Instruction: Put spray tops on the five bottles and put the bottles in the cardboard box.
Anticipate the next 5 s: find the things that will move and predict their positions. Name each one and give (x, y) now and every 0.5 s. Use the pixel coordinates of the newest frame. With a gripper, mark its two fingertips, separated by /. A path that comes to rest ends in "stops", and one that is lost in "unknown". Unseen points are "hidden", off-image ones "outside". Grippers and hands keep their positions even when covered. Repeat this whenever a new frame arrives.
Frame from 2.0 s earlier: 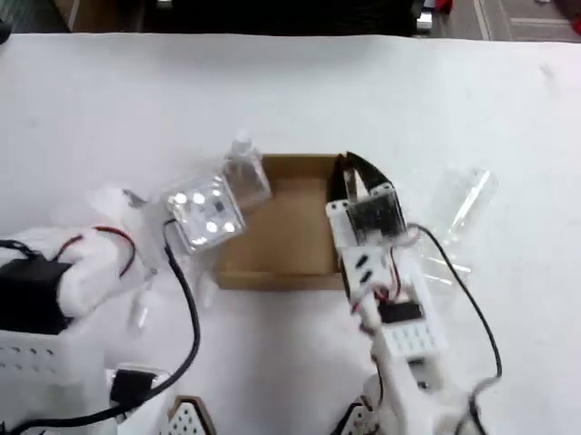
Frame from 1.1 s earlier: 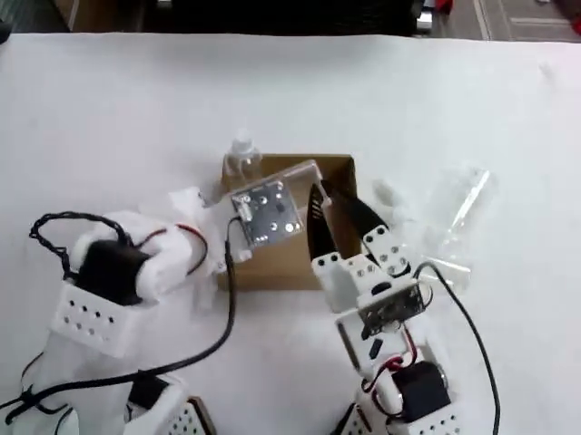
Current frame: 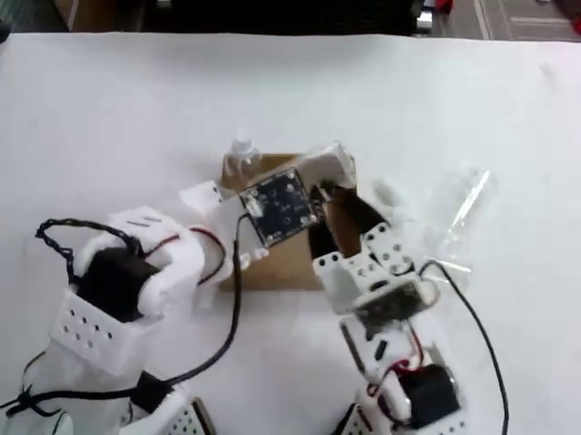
cardboard box: (288, 222) (288, 222) (288, 222) (288, 222) (288, 222) (288, 222) (288, 222) (288, 222) (289, 222) (297, 224) (303, 225)
clear plastic bottle: (243, 174) (243, 174) (243, 175) (244, 180) (251, 192) (260, 204) (267, 214) (267, 214) (268, 214) (276, 213) (287, 207)
clear plastic bottle: (308, 179) (322, 227) (327, 221) (327, 219) hidden hidden hidden (329, 219) (330, 220) (340, 225) (348, 231)
white spray top: (241, 144) (241, 144) (242, 145) (247, 161) (272, 189) (293, 229) (310, 260) (310, 260) (310, 260) hidden hidden
left gripper: (283, 172)/(298, 205) (309, 217)/(314, 248) (308, 212)/(316, 243) (282, 202)/(293, 230) (177, 164)/(197, 179) (155, 169)/(172, 174) (137, 172)/(150, 170) (131, 172)/(144, 170) stops
right gripper: (314, 188)/(324, 184) (323, 169)/(331, 167) (319, 166)/(328, 164) (315, 176)/(324, 174) (325, 169)/(334, 166) (314, 174)/(323, 171) (304, 185)/(314, 181) (304, 211)/(316, 206) (302, 224)/(316, 218) (304, 230)/(318, 223) (305, 218)/(318, 212)

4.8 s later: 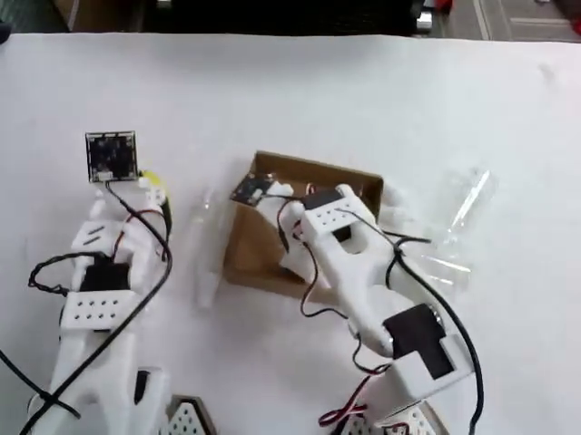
cardboard box: (304, 228) (301, 219) (301, 219) (301, 219) (301, 219) (294, 211) (288, 203) (282, 194) (276, 186) stops
clear plastic bottle: (282, 214) (294, 198) (295, 195) (296, 193) (297, 190) (288, 186) (279, 182) (274, 176) (268, 169) stops
clear plastic bottle: (348, 233) (349, 227) (349, 227) (349, 226) (349, 226) (341, 217) (333, 208) (328, 198) (322, 189) (320, 187) (317, 187)
clear bottle with spray top: (210, 243) (208, 243) (208, 243) (208, 243) (208, 243) (206, 243) (203, 243) (198, 242) (193, 241) stops
right gripper: (307, 233)/(320, 227) (301, 196)/(315, 189) (302, 195)/(316, 188) (303, 193)/(317, 187) (304, 192)/(318, 186) (292, 183)/(305, 177) (280, 174)/(293, 168) (272, 165)/(285, 159) (263, 156)/(277, 150) (252, 145)/(266, 139) (247, 142)/(260, 136)

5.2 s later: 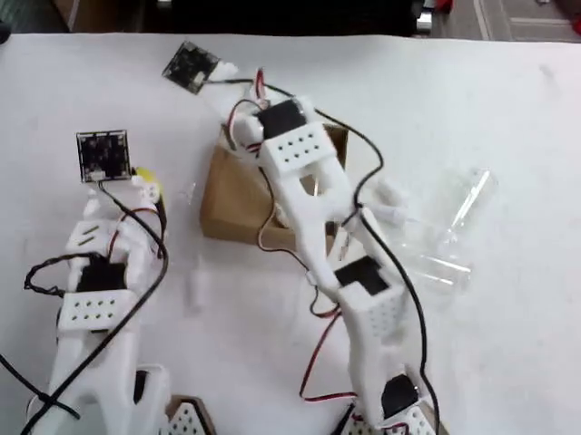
clear plastic bottle: (265, 169) (264, 171) (273, 173) (273, 173) (269, 173) (264, 182) (264, 182) (265, 182) (268, 176) (271, 149) (279, 149)
white spray top: (290, 218) (294, 220) (300, 223) hidden (320, 223) (318, 225) (318, 225) (318, 225) (317, 227) hidden hidden
right gripper: (245, 141)/(259, 135) (280, 181)/(293, 175) (281, 195)/(295, 189) (280, 193)/(294, 187) (299, 153)/(314, 147) (369, 139)/(387, 134) (317, 211)/(336, 203) (314, 227)/(332, 217) (331, 221)/(346, 211) (397, 189)/(413, 184) (427, 201)/(442, 198)

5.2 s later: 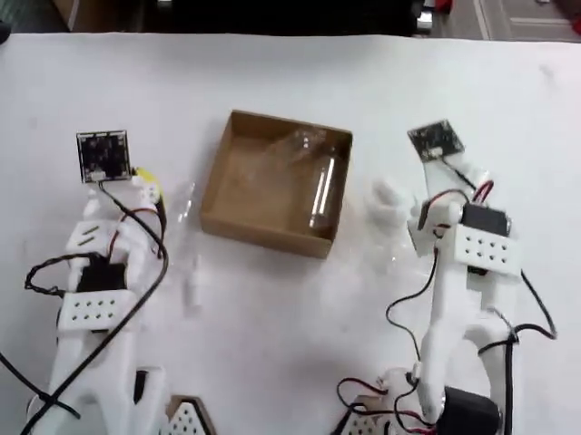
cardboard box: (277, 184) (277, 184) (277, 184) (277, 184) (277, 184) (269, 182) (275, 186) (281, 202) (281, 209) (281, 213) (281, 218)
clear plastic bottle: (284, 156) (274, 164) (269, 166) (269, 167) (269, 168) (259, 169) (260, 172) (262, 191) (260, 196) (257, 197) (255, 198)
clear plastic bottle: (323, 188) (323, 188) (323, 188) (323, 188) (323, 188) (315, 184) (319, 186) (326, 192) (327, 201) (326, 210) (326, 218)
left gripper: (123, 169)/(137, 168) (125, 171)/(138, 170) (163, 177)/(176, 177) (208, 152)/(221, 156) (224, 141)/(239, 147) (211, 146)/(224, 152) (210, 158)/(222, 164) (209, 182)/(221, 190) (226, 181)/(238, 190) (246, 173)/(259, 183) (267, 166)/(280, 176)
right gripper: (429, 217)/(444, 215) (440, 229)/(454, 227) (436, 218)/(449, 216) (411, 217)/(425, 216) (399, 223)/(413, 222) (399, 223)/(413, 222) (399, 223)/(413, 222) (399, 223)/(413, 222) (401, 223)/(414, 222) stops

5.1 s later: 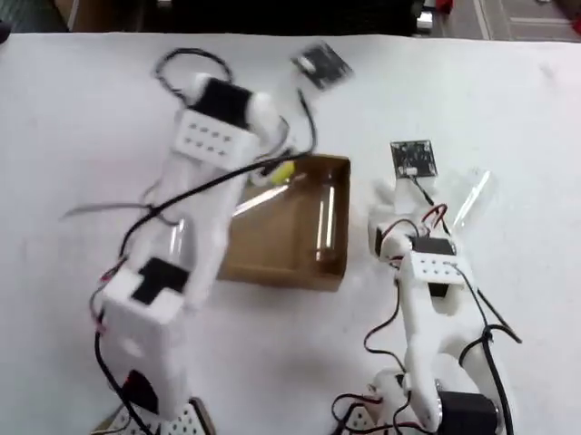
left gripper: (271, 164)/(284, 175) (273, 176)/(287, 194) (274, 181)/(288, 203) (277, 167)/(287, 188) (288, 184)/(300, 208) (295, 184)/(302, 207) (290, 196)/(293, 221) (291, 210)/(293, 237) (298, 179)/(306, 199) (281, 180)/(287, 202) (265, 178)/(271, 201)

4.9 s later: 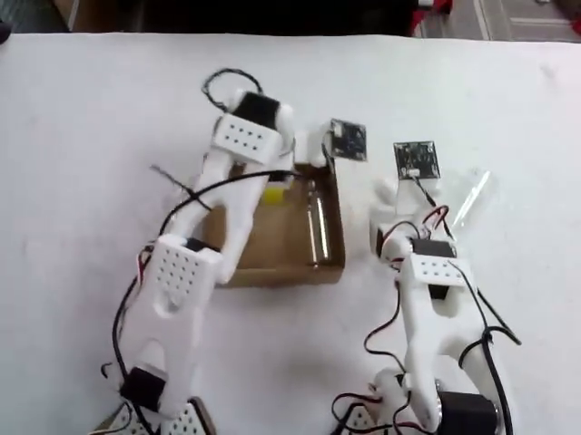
clear plastic bottle: (250, 192) (251, 188) (251, 190) (253, 192) (255, 165) (249, 108) (232, 71) (174, 122) (215, 118) (228, 129) (235, 136)
left gripper: (267, 180)/(272, 204) (259, 173)/(265, 198) (255, 176)/(260, 205) (258, 179)/(261, 217) (265, 152)/(276, 182) (256, 91)/(285, 115) (228, 45)/(270, 60) (149, 92)/(214, 111) (192, 96)/(245, 110) (207, 111)/(251, 116) (216, 121)/(254, 121)

